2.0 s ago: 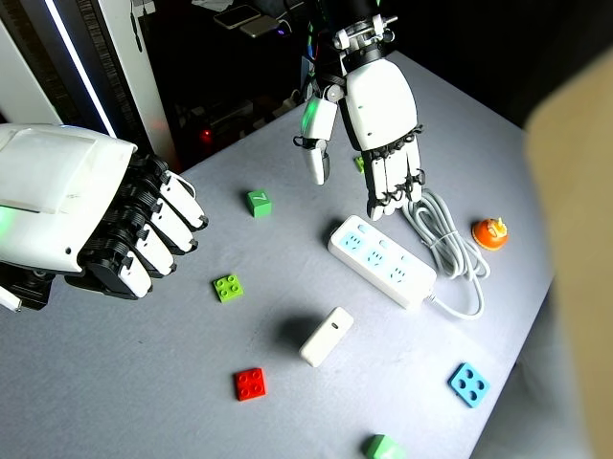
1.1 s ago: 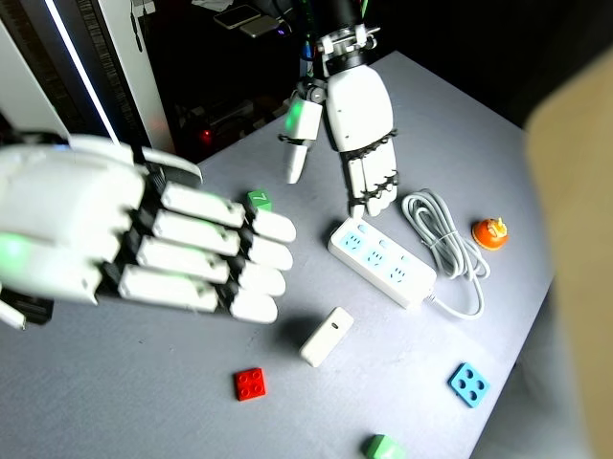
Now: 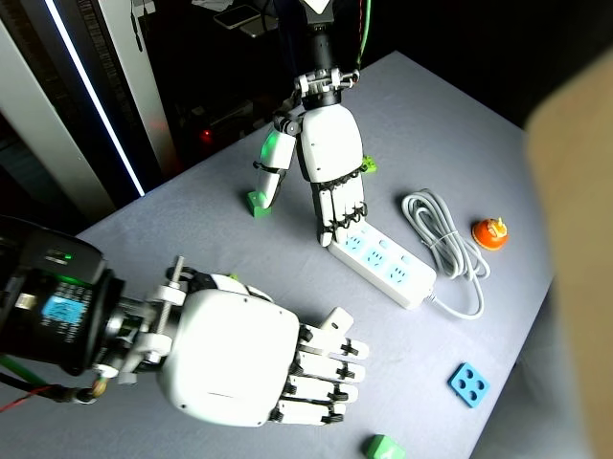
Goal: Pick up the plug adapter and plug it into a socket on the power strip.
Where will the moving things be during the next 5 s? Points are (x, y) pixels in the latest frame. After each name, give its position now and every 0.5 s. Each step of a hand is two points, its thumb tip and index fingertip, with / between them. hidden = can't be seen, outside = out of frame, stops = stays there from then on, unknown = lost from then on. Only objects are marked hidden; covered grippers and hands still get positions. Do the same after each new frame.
white plug adapter: (326, 337) (326, 337) (326, 337) (326, 337) (326, 337) (326, 337) (325, 336) (321, 334) (318, 331) (303, 335) (299, 316)
left robot hand: (275, 308)/(368, 351) (302, 309)/(386, 347) (307, 313)/(383, 351) (311, 317)/(381, 355) (316, 315)/(385, 351) (317, 316)/(386, 352) (314, 315)/(381, 347) (311, 317)/(361, 344) (307, 320)/(340, 340) (292, 324)/(324, 346) (285, 305)/(323, 326)
right robot hand: (262, 207)/(325, 245) (265, 213)/(331, 250) (269, 212)/(336, 249) (272, 211)/(340, 248) stops

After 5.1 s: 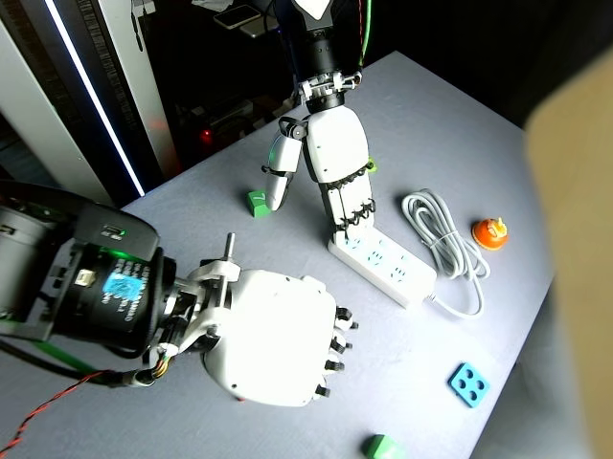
left robot hand: (284, 300)/(324, 320) (280, 328)/(330, 352) (292, 280)/(336, 298) (306, 251)/(345, 267) (323, 250)/(360, 268) (349, 239)/(384, 259) (389, 228)/(422, 248) (417, 233)/(447, 254) (427, 241)/(455, 262) (417, 239)/(444, 260) (420, 248)/(447, 270)

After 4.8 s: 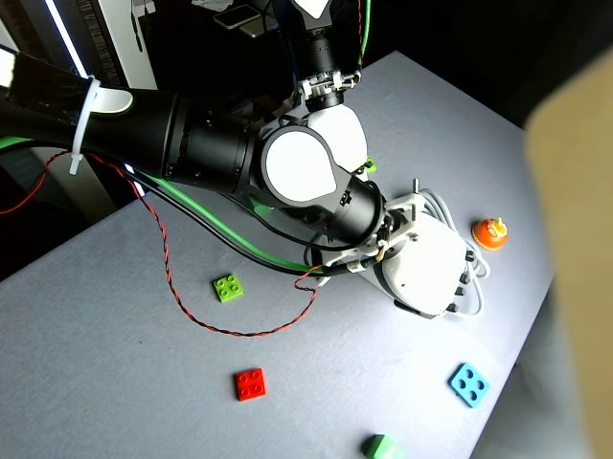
left robot hand: (421, 248)/(448, 269) (419, 250)/(445, 271) (417, 251)/(443, 273) (416, 253)/(442, 275) (412, 258)/(438, 280) (413, 253)/(439, 274) (409, 251)/(436, 271) (410, 253)/(437, 273) (409, 253)/(436, 273) stops

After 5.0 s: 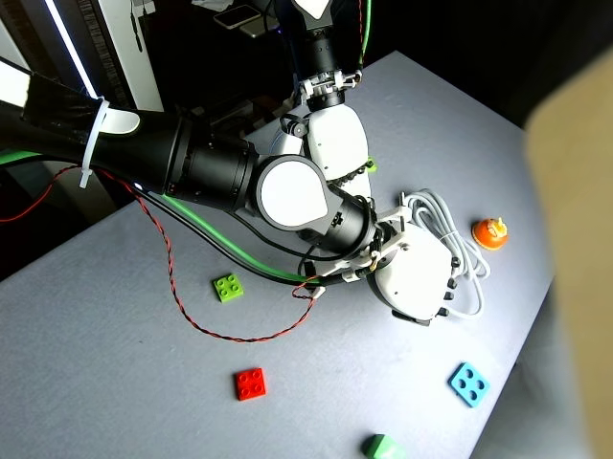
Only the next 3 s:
left robot hand: (405, 256)/(435, 275) (400, 256)/(438, 277) (407, 251)/(456, 278) (415, 242)/(477, 277) (398, 234)/(469, 273) (320, 222)/(381, 256) (289, 225)/(326, 239)
right robot hand: (272, 209)/(340, 245) (272, 209)/(340, 245) (292, 204)/(359, 242) (323, 196)/(390, 238) (341, 191)/(413, 235) (359, 198)/(419, 227) (375, 195)/(408, 193)

